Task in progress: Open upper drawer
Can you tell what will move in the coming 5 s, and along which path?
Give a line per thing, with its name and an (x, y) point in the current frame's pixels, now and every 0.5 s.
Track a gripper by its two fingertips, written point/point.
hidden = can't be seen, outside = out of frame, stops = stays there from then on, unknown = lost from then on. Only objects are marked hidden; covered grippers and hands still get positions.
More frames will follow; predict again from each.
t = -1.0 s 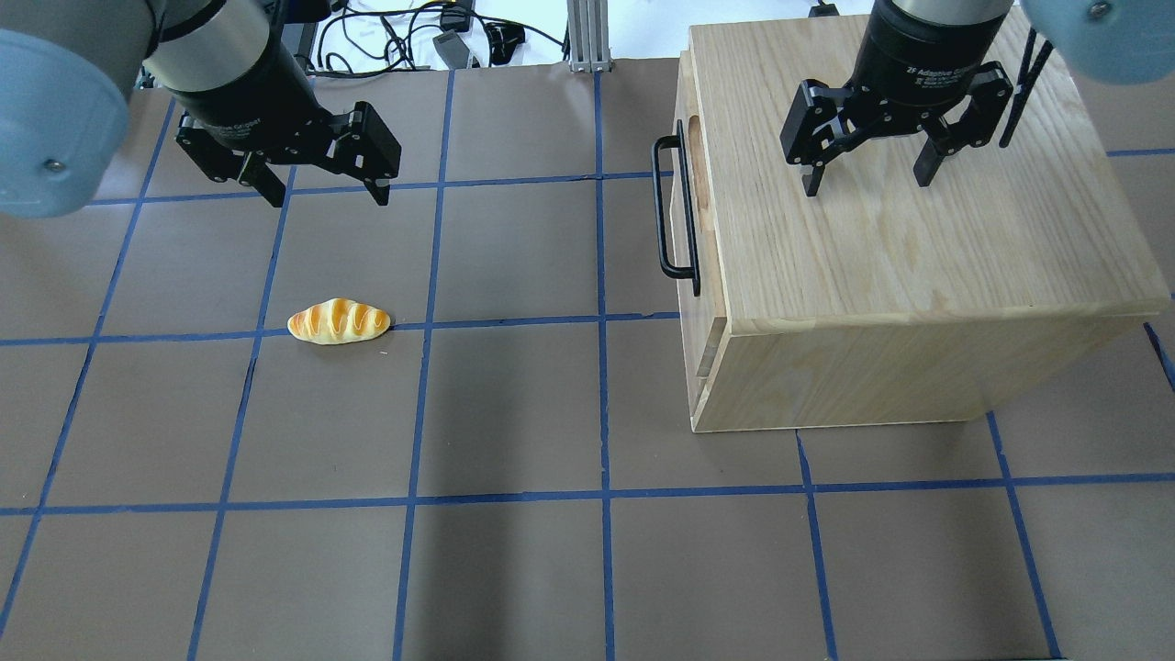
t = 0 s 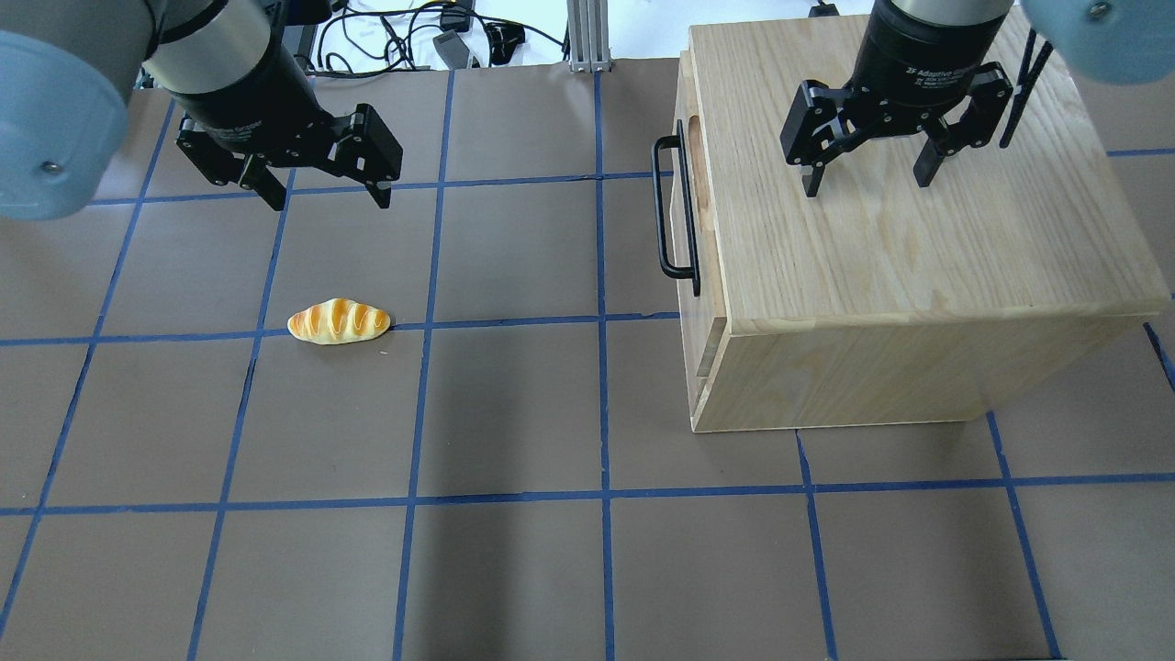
wooden upper drawer with black handle: (822, 211) (822, 211) (822, 211) (822, 211) (822, 211) (789, 212) (708, 216) (638, 218) (593, 220) stops
robot's left gripper: (287, 202)/(383, 199) (359, 224)/(450, 216) (493, 222)/(576, 211) (577, 218)/(655, 201) (595, 232)/(669, 217) (561, 218)/(633, 203) (476, 238)/(544, 220) (394, 242)/(461, 217) (333, 236)/(412, 212) (270, 238)/(368, 234) (263, 224)/(361, 221)

